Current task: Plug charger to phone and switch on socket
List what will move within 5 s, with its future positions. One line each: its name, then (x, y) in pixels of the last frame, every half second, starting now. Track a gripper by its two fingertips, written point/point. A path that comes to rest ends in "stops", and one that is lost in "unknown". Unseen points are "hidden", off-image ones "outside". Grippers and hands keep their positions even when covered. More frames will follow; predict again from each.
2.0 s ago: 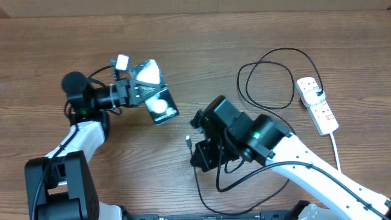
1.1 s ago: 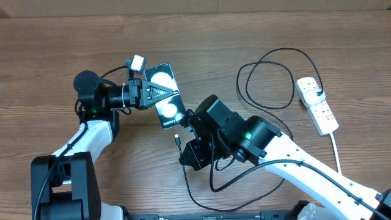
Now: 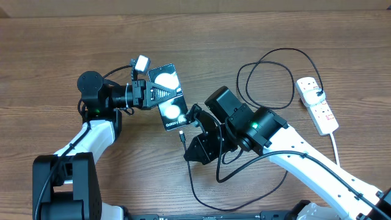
black charger cable plug: (182, 136) (182, 136) (182, 135) (181, 134) (182, 134) (182, 134) (182, 134) (181, 134) (180, 134) (181, 133) (178, 128)
robot's right gripper: (187, 157)/(187, 157) (186, 156)/(186, 156) (187, 156)/(187, 156) (185, 154)/(185, 154) (187, 153)/(187, 153) (186, 153)/(186, 153) (186, 154)/(186, 154) (183, 153)/(183, 153) (181, 153)/(181, 153) (186, 149)/(186, 149) (187, 145)/(187, 145)

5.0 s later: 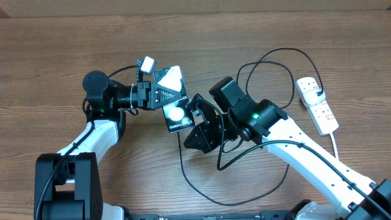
black Galaxy phone: (174, 99) (131, 87) (129, 86) (125, 86) (122, 86) (122, 86) (122, 86) (122, 86) (122, 86) (122, 86) (134, 87)
black charger cable plug: (178, 128) (177, 127) (178, 127) (178, 127) (193, 128) (222, 125) (234, 119) (231, 120) (232, 121) (232, 123) (220, 138)
robot's left gripper: (181, 95)/(181, 95) (136, 82)/(136, 82) (134, 82)/(134, 82) (129, 82)/(129, 82) (128, 82)/(128, 82) (128, 82)/(128, 82) (128, 82)/(128, 82) (128, 82)/(128, 82) (128, 82)/(128, 82) (128, 82)/(128, 82) (143, 83)/(143, 83)
robot's right gripper: (187, 145)/(187, 145) (186, 138)/(197, 132) (174, 139)/(184, 135) (178, 134)/(186, 131) (185, 145)/(185, 145) (231, 129)/(232, 129) (227, 132)/(239, 132) (221, 128)/(232, 130) (225, 128)/(235, 130) (230, 134)/(230, 134) (220, 142)/(220, 142)

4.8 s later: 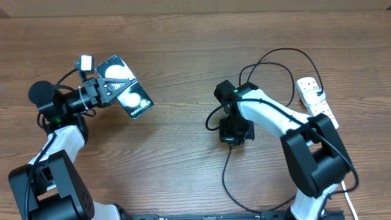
black Galaxy phone: (125, 87) (148, 87) (155, 88) (159, 90) (161, 90) stops
black charger cable plug: (233, 136) (201, 141) (183, 136) (180, 130) (177, 127) stops
robot's left gripper: (131, 82)/(131, 82) (155, 82)/(155, 82) (163, 85)/(162, 85) (168, 87)/(168, 87) stops
robot's right gripper: (231, 145)/(231, 145) (205, 160)/(205, 160) (189, 153)/(189, 153) (187, 143)/(187, 143) (182, 145)/(182, 145) (182, 145)/(182, 145) (181, 144)/(181, 144) (180, 144)/(180, 144) (179, 144)/(179, 144) (179, 140)/(179, 140) (178, 135)/(179, 135)

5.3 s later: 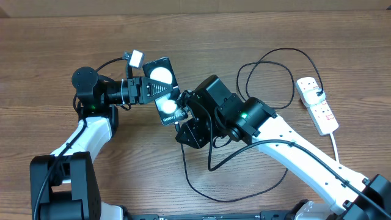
black Galaxy phone: (165, 91) (165, 90) (164, 89) (164, 88) (163, 86) (160, 80) (159, 77) (158, 76) (162, 80) (180, 95) (185, 111)
black charger cable plug: (177, 127) (177, 126) (178, 125) (178, 123) (177, 121) (176, 114) (175, 112) (175, 110) (178, 114) (193, 128) (193, 141)
robot's left gripper: (172, 87)/(172, 87) (172, 85)/(172, 85) (172, 85)/(172, 85) (172, 85)/(172, 85) (170, 83)/(170, 83) (168, 77)/(168, 77) (166, 72)/(166, 72) (166, 73)/(166, 73) (168, 78)/(168, 78) (191, 97)/(191, 97) (188, 114)/(188, 113)
robot's right gripper: (179, 139)/(185, 134) (181, 133)/(194, 126) (178, 132)/(190, 128) (182, 131)/(184, 130) (180, 127)/(181, 127) (178, 120)/(178, 120) (177, 116)/(177, 116) (177, 116)/(178, 115) (159, 120)/(182, 105) (192, 113)/(229, 99) (205, 117)/(243, 104)

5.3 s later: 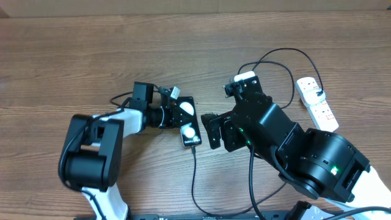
robot's left gripper: (192, 119)/(194, 118) (193, 118)/(198, 116) (185, 117)/(191, 114) (185, 122)/(195, 119) (179, 117)/(191, 115) (161, 114)/(183, 110) (118, 84)/(153, 86) (41, 160)/(91, 150) (42, 181)/(91, 170) (45, 180)/(93, 170) (46, 180)/(94, 170)
robot's right gripper: (206, 119)/(244, 105) (210, 121)/(248, 107) (210, 121)/(248, 108) (210, 121)/(248, 107) (210, 121)/(248, 107) (204, 117)/(241, 107) (240, 107)/(241, 107) (327, 93)/(327, 93) (331, 102)/(331, 102) (321, 105)/(321, 105) (323, 102)/(323, 102)

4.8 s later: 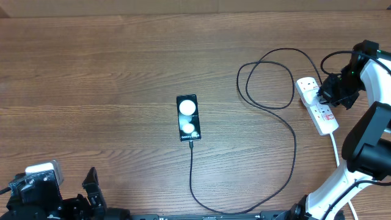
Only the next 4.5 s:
robot's left gripper: (46, 180)/(94, 170) (46, 180)/(94, 170) (46, 180)/(94, 170) (45, 181)/(94, 170) outside outside outside outside (40, 157)/(82, 145) (79, 127)/(111, 120)
robot's right gripper: (322, 102)/(322, 102) (324, 103)/(324, 103) (322, 104)/(322, 104) (328, 109)/(328, 109) outside outside (378, 117)/(384, 114) (358, 196)/(365, 193) outside outside

